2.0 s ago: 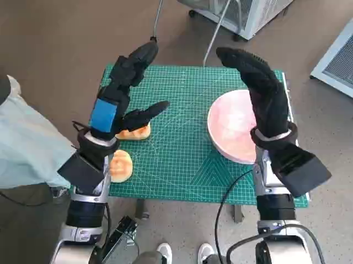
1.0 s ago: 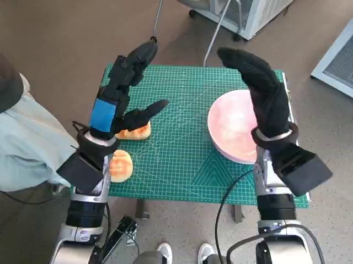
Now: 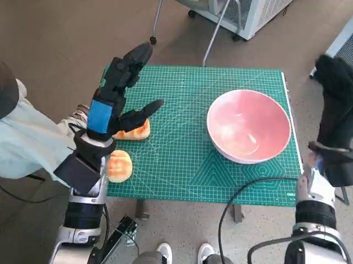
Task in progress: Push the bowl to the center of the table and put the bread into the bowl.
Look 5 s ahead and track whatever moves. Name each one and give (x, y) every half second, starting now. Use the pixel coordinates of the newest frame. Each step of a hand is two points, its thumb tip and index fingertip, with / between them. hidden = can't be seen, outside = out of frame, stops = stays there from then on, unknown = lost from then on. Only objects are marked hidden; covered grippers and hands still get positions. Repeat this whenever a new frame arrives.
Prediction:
pink bowl: (249, 127) (249, 127) (245, 127) (233, 127) (217, 126) (207, 124) stops
hand on the left: (163, 101)/(150, 45) (162, 101)/(149, 44) (161, 100)/(147, 43) (158, 101)/(145, 44) (154, 103)/(140, 47) (149, 108)/(134, 53) (136, 109)/(124, 54) (112, 104)/(111, 50) (108, 118)/(119, 68) (112, 129)/(129, 85) (119, 133)/(134, 94)
hand on the right: (352, 89)/(324, 57) (352, 103)/(323, 82) (338, 108)/(310, 94) (319, 102)/(291, 90) (303, 91)/(276, 82) (292, 81)/(264, 72) (290, 68)/(258, 56) (295, 46)/(253, 27) (287, 60)/(229, 25) (279, 73)/(207, 36) (278, 70)/(205, 38)

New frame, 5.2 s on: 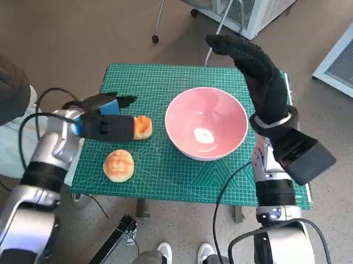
long ridged bread: (131, 127) (131, 127) (131, 127) hidden hidden (137, 72) (187, 75) (199, 100) (198, 113) (207, 123) (209, 124)
hand on the left: (122, 135)/(137, 98) (131, 137)/(145, 104) (136, 139)/(150, 114) (130, 132)/(144, 112) (124, 116)/(139, 93) (139, 88)/(162, 59) (190, 92)/(216, 64) (200, 113)/(226, 91) (197, 123)/(222, 99) (187, 126)/(218, 89) (147, 132)/(180, 89)
hand on the right: (277, 69)/(207, 38) (279, 71)/(208, 39) (281, 73)/(210, 41) (283, 73)/(212, 42) (284, 72)/(213, 42) (286, 72)/(215, 41) (292, 71)/(219, 41) (298, 72)/(224, 40) (301, 74)/(227, 40) (303, 74)/(228, 39) (304, 76)/(229, 39)

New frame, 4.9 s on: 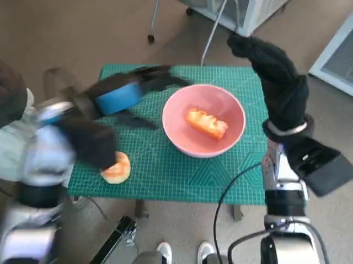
round bread bun: (117, 166) (117, 166) (117, 166) (117, 166) (117, 166) (116, 161) (114, 147) (131, 121) (168, 98) (197, 106) (193, 125)
hand on the left: (157, 127)/(192, 84) (105, 152)/(135, 111) (99, 171)/(130, 131) (113, 181)/(143, 147) (118, 183)/(148, 156) (117, 177)/(140, 161) (117, 163)/(136, 151) (137, 137)/(153, 124) (173, 116)/(192, 104) (199, 120)/(220, 107) (193, 124)/(222, 99)
hand on the right: (304, 76)/(229, 38) (303, 76)/(227, 40) (303, 73)/(227, 40) (307, 71)/(229, 38) (310, 73)/(231, 38) (312, 74)/(232, 38) (311, 73)/(232, 39) (308, 72)/(230, 39) (306, 71)/(228, 40) (306, 71)/(227, 40) (308, 73)/(230, 39)

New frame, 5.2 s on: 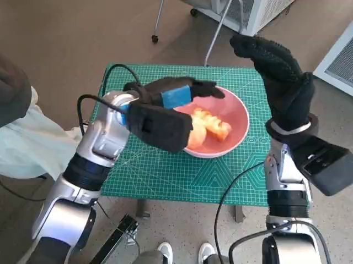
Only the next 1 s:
round bread bun: (191, 133) (196, 135) (200, 137)
hand on the left: (190, 125)/(223, 96) (186, 104)/(202, 63) (183, 82)/(181, 30)
hand on the right: (309, 73)/(231, 39) (311, 71)/(235, 35) (312, 68)/(238, 31)

